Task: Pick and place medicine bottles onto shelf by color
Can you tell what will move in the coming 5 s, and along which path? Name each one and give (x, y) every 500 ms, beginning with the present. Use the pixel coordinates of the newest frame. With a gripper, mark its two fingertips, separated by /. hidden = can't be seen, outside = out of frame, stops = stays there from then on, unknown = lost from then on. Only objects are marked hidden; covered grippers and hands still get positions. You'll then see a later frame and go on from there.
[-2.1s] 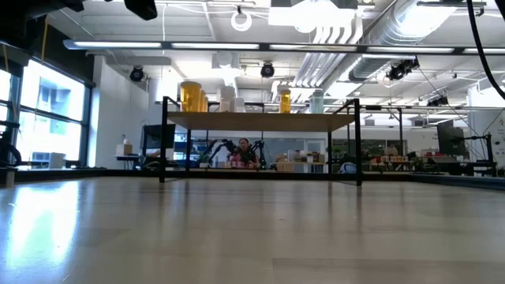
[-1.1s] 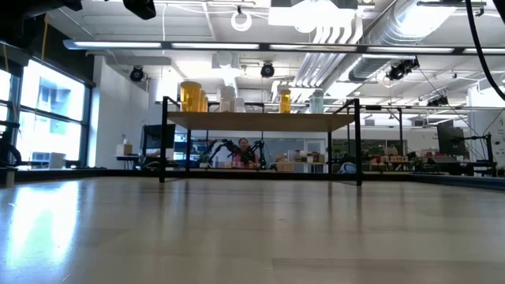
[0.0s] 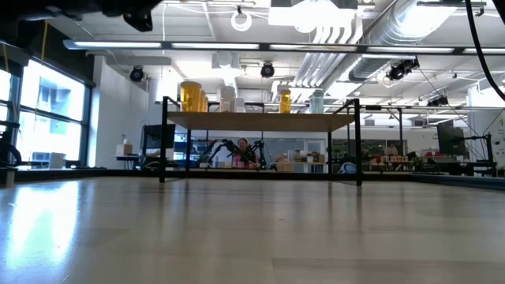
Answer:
slim amber pill bottle: hidden (181, 20) (175, 40) (179, 38) (188, 27) (196, 14) (195, 15) (200, 12) (209, 6) hidden (281, 64)
robot's left gripper: outside (187, 71)/(185, 69) (189, 71)/(186, 69) (189, 54)/(185, 50) (201, 30)/(198, 25) (206, 17)/(203, 11) (207, 19)/(203, 13) (208, 20)/(204, 15) (199, 23)/(200, 23) outside outside
robot's right gripper: outside (254, 23)/(256, 31) (227, 42)/(225, 47) outside outside outside/(186, 2) outside outside outside outside/(260, 1) (278, 53)/(281, 56)

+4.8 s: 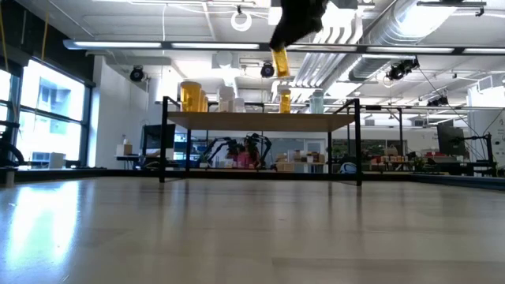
slim amber pill bottle: (279, 61) (285, 72) (289, 87) (289, 94) (288, 97) stops
robot's left gripper: outside outside outside outside outside outside outside outside outside (185, 38)/(180, 30) (174, 58)/(173, 50)
robot's right gripper: (271, 47)/(274, 50) (276, 59)/(281, 64) (285, 80)/(291, 82) (283, 82)/(288, 85) (279, 90)/(284, 92) (281, 91)/(286, 93) (280, 91)/(287, 94) (276, 79)/(284, 83) (271, 65)/(278, 71) (254, 12)/(260, 20) (234, 28)/(240, 33)

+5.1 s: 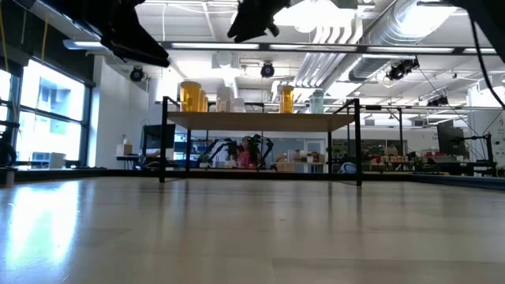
robot's left gripper: (169, 64)/(168, 57) (165, 75)/(164, 70) (165, 75)/(164, 70) (165, 75)/(164, 70) (165, 75)/(164, 70) (165, 75)/(164, 70) (165, 75)/(164, 70) (165, 75)/(164, 70) (165, 75)/(164, 70) (164, 76)/(163, 71) (146, 83)/(141, 76)
robot's right gripper: (229, 36)/(235, 40) (213, 73)/(218, 75) (213, 88)/(218, 89) (219, 93)/(224, 94) (229, 91)/(235, 92) (217, 79)/(222, 81) (209, 84)/(215, 86) (214, 89)/(219, 90) (222, 91)/(227, 92) (229, 80)/(234, 82) (256, 67)/(256, 72)

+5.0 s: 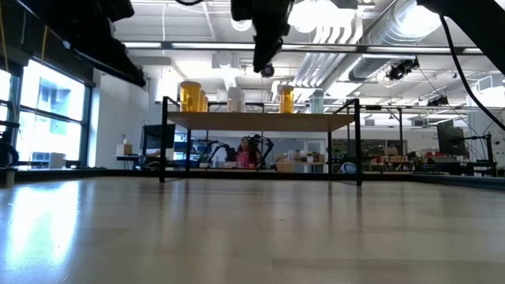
pale blue translucent pill bottle: hidden hidden hidden hidden hidden hidden hidden hidden hidden (2, 163) (19, 159)
robot's left gripper: (146, 83)/(141, 76) (101, 106)/(82, 96) (28, 145)/outside outside outside outside outside outside outside (10, 199)/outside (20, 193)/outside
robot's right gripper: (256, 67)/(256, 72) (289, 85)/(285, 92) (294, 80)/(290, 87) (277, 76)/(277, 82) (262, 58)/(262, 65) (244, 32)/(245, 40) stops

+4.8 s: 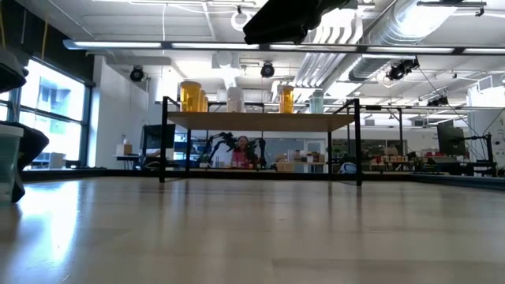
pale blue translucent pill bottle: (5, 164) (40, 152) (113, 123) (185, 94) (223, 80) (229, 75) (233, 72) (235, 71) (237, 71) (265, 29) (300, 19)
robot's left gripper: (18, 196)/outside (54, 182)/(36, 181) (144, 145)/(132, 142) (203, 121)/(195, 118) (232, 103)/(227, 100) (238, 98)/(234, 96) (242, 94)/(240, 92) (245, 90)/(243, 88) (244, 93)/(241, 92) (237, 87)/(233, 84) (235, 77)/(229, 71)
robot's right gripper: (245, 32)/(246, 41) (243, 23)/(245, 36) (231, 25)/(232, 39) (222, 7)/(221, 24) (216, 17)/(215, 32) (220, 37)/(220, 47) (224, 47)/(224, 57) (225, 53)/(225, 60) (226, 56)/(226, 62) (250, 25)/(251, 30) outside

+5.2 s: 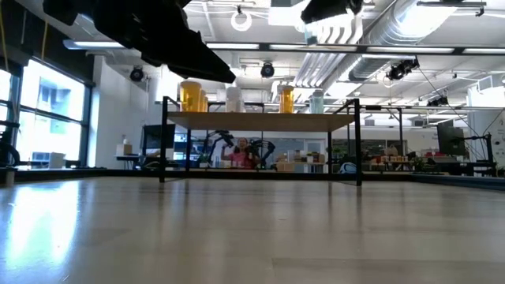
pale blue translucent pill bottle: (312, 28) (327, 70) (322, 93) (324, 102) stops
robot's left gripper: (233, 79)/(227, 73) (233, 80)/(227, 74) (233, 79)/(228, 73) (233, 79)/(228, 73) (233, 79)/(228, 73) (233, 78)/(227, 72) (204, 13)/outside (161, 34)/(150, 19) (148, 71)/(134, 59) (156, 76)/(145, 65) (155, 56)/(146, 43)
robot's right gripper: (300, 18)/(303, 20) (317, 61)/(322, 64) (314, 83)/(319, 86) (315, 93)/(320, 95) (314, 93)/(320, 95) (313, 88)/(321, 92) (338, 38)/(343, 47) (379, 30)/(377, 43) (410, 23)/(401, 38) (413, 50)/(403, 63) (404, 61)/(399, 72)

